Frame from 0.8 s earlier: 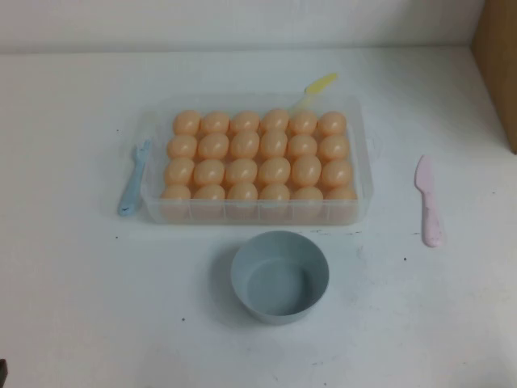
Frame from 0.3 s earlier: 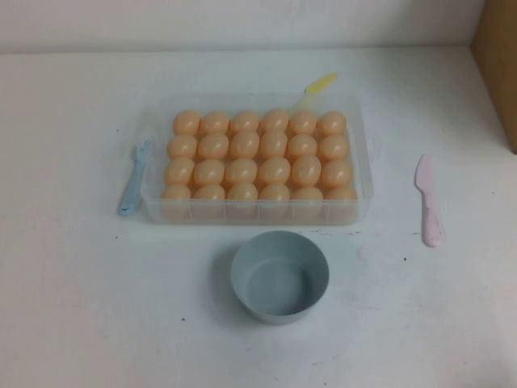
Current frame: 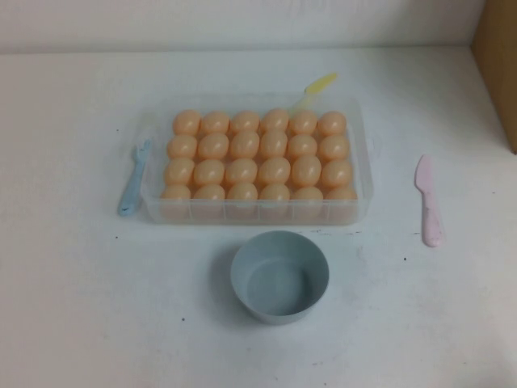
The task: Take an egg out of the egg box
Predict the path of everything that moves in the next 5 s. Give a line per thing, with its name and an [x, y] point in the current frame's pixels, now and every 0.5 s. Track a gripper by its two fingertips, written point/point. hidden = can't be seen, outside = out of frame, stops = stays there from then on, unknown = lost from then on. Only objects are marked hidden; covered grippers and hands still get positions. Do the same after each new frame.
robot's left gripper: outside outside outside [39, 251]/[39, 251] [85, 135]/[85, 135] [188, 71]/[188, 71] [197, 119]/[207, 127] [203, 151]/[227, 165] [202, 156]/[225, 169] [202, 165]/[224, 178] [203, 171]/[222, 182]

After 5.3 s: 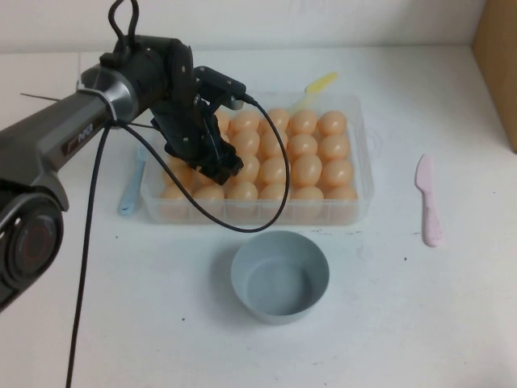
light brown egg: [208, 172] hidden [252, 230] hidden hidden [296, 297] stops
robot's left gripper: [203, 167]/[222, 178] [214, 115]/[235, 131] [245, 238]/[263, 260] [262, 240]/[285, 266] [259, 206]/[268, 217] [202, 244]/[202, 245] [131, 273]/[132, 273] [117, 336]/[117, 336] [40, 327]/[40, 327] outside outside

